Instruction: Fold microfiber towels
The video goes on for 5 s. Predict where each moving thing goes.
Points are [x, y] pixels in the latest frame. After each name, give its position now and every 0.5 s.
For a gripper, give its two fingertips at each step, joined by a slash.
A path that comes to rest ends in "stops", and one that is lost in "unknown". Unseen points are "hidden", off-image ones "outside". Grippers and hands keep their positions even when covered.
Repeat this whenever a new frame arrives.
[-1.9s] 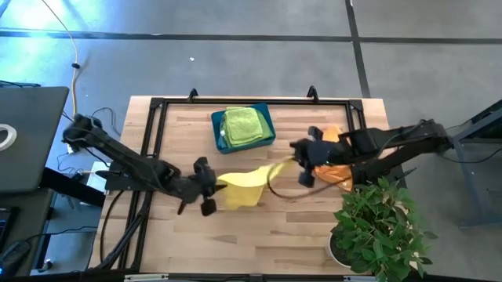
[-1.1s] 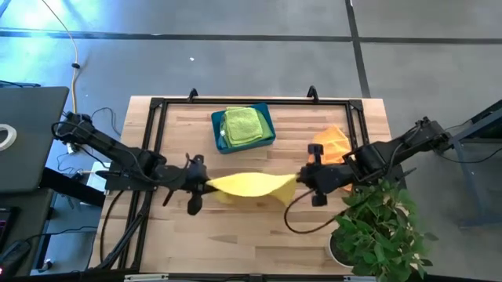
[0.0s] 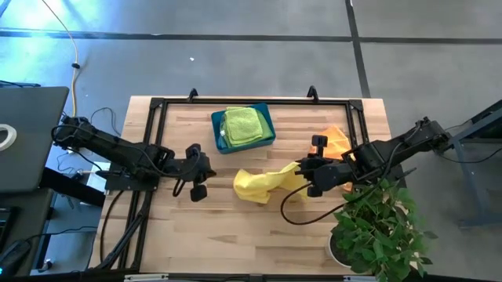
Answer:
yellow microfiber towel: [269, 183] [267, 183] [267, 176] [268, 180] [267, 180] [268, 180] [268, 181] [268, 182] [266, 182] [263, 184] [259, 189]
robot's left gripper: [216, 174]/[216, 175] [229, 177]/[229, 179] [249, 191]/[248, 200] [263, 178]/[264, 187] [267, 174]/[268, 183] [265, 171]/[266, 180] [268, 174]/[269, 183] [256, 194]/[254, 202] [240, 192]/[240, 195] [237, 188]/[237, 188] [227, 182]/[227, 182]
robot's right gripper: [296, 163]/[296, 162] [292, 157]/[293, 157] [289, 146]/[289, 146] [284, 163]/[284, 162] [280, 158]/[280, 157] [278, 161]/[278, 161] [278, 163]/[278, 162] [278, 159]/[278, 159] [278, 159]/[278, 159] [285, 159]/[285, 159] [289, 177]/[289, 177]

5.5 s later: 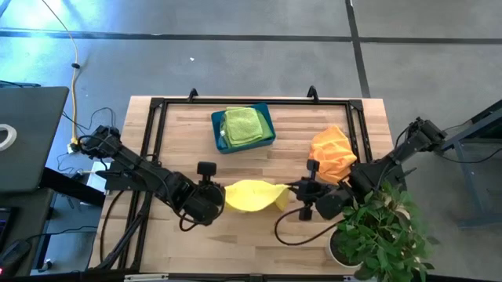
yellow microfiber towel: [254, 195] [252, 175] [250, 168] [250, 199] [248, 198] [246, 194] [245, 190] stops
robot's left gripper: [221, 190]/[221, 190] [213, 145]/[213, 145] [215, 183]/[215, 183] [220, 234]/[220, 234] [221, 210]/[221, 210] [216, 187]/[216, 187] [217, 179]/[217, 179] [217, 178]/[217, 178] [216, 180]/[216, 180] [216, 178]/[217, 180] [200, 168]/[201, 175]
robot's right gripper: [285, 185]/[285, 185] [286, 145]/[286, 145] [287, 179]/[287, 179] [292, 217]/[292, 217] [288, 198]/[288, 198] [284, 177]/[284, 177] [284, 171]/[284, 171] [290, 171]/[290, 166] [278, 185]/[278, 180] [282, 190]/[282, 185] [282, 190]/[282, 185]

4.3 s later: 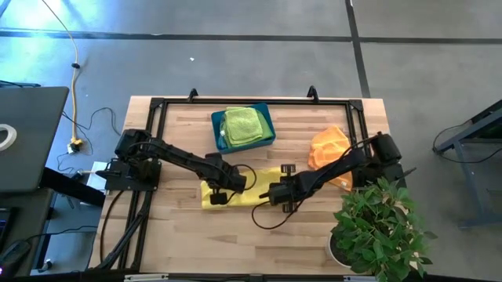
yellow microfiber towel: [244, 188] [243, 187] [243, 187] [243, 187] [245, 188] [248, 189] [253, 189] stops
robot's left gripper: [217, 179]/[217, 179] [210, 168]/[211, 174] [203, 180]/[203, 186] [214, 189]/[214, 195] [206, 205]/[207, 210] [209, 217]/[209, 223] [216, 194]/[216, 200] [210, 196]/[211, 202] [210, 197]/[211, 202] [210, 197]/[211, 202] [219, 197]/[220, 203]
robot's right gripper: [282, 189]/[282, 184] [282, 190]/[282, 185] [282, 190]/[282, 185] [284, 189]/[284, 184] [285, 187]/[285, 182] [286, 185]/[285, 181] [281, 172]/[282, 167] [277, 175]/[278, 170] [281, 171]/[282, 167] [288, 166]/[289, 162] [288, 168]/[290, 163]

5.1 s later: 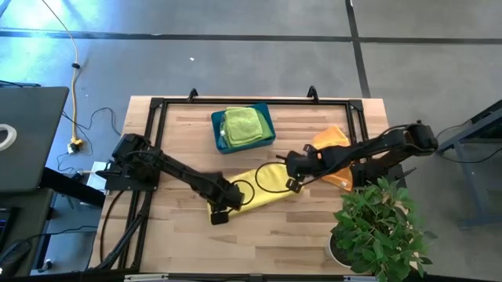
yellow microfiber towel: [255, 189] [257, 187] [258, 187] [258, 187] [258, 186] [260, 185] [264, 183] [268, 180] [257, 184] [247, 189] [241, 192]
robot's left gripper: [220, 199]/[220, 205] [217, 200]/[218, 206] [217, 200]/[217, 206] [217, 200]/[218, 206] [217, 200]/[218, 206] [217, 200]/[218, 206] [217, 200]/[218, 206] [217, 199]/[217, 205] [208, 197]/[209, 202] [195, 197]/[195, 203] [187, 203]/[186, 210]
robot's right gripper: [289, 170]/[291, 166] [305, 172]/[308, 168] [300, 173]/[303, 170] [293, 176]/[301, 171] [288, 177]/[294, 172] [294, 173]/[294, 173] [301, 167]/[301, 167] [305, 159]/[305, 159] [283, 167]/[283, 167] [258, 176]/[258, 176] [248, 182]/[248, 182]

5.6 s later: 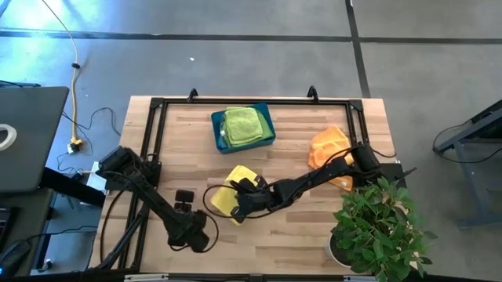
yellow microfiber towel: [237, 194] [237, 197] [238, 198] [238, 198] [238, 199] [237, 202] [232, 205] stops
robot's left gripper: [181, 211]/[180, 217] [182, 212]/[181, 218] [199, 216]/[198, 222] [200, 217]/[200, 223] [200, 217]/[200, 223] [200, 217]/[200, 223] [200, 217]/[199, 223] [198, 217]/[198, 223] [200, 215]/[200, 221] [201, 213]/[202, 219] [202, 210]/[204, 216]
robot's right gripper: [236, 197]/[236, 197] [229, 223]/[231, 216] [257, 214]/[258, 206] [252, 225]/[249, 218] [248, 223]/[246, 218] [240, 222]/[240, 222] [223, 217]/[223, 217] [223, 231]/[223, 224] [246, 219]/[245, 210] [269, 189]/[267, 181] [292, 172]/[293, 165]

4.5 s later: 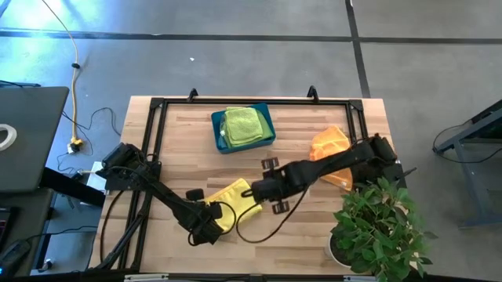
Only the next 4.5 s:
yellow microfiber towel: [232, 205] [232, 205] [232, 205] [232, 205] [232, 205] [232, 205] [232, 205] [233, 205] [237, 199] [243, 193]
robot's left gripper: [201, 213]/[202, 219] [202, 211]/[204, 217] [212, 205]/[215, 210] [226, 207]/[229, 211] [245, 213]/[249, 218] [221, 219]/[229, 221] [201, 217]/[216, 216] [207, 210]/[222, 211] [214, 202]/[221, 204] [228, 193]/[229, 193]
robot's right gripper: [267, 191]/[266, 182] [290, 173]/[291, 166] [304, 167]/[305, 160] stops

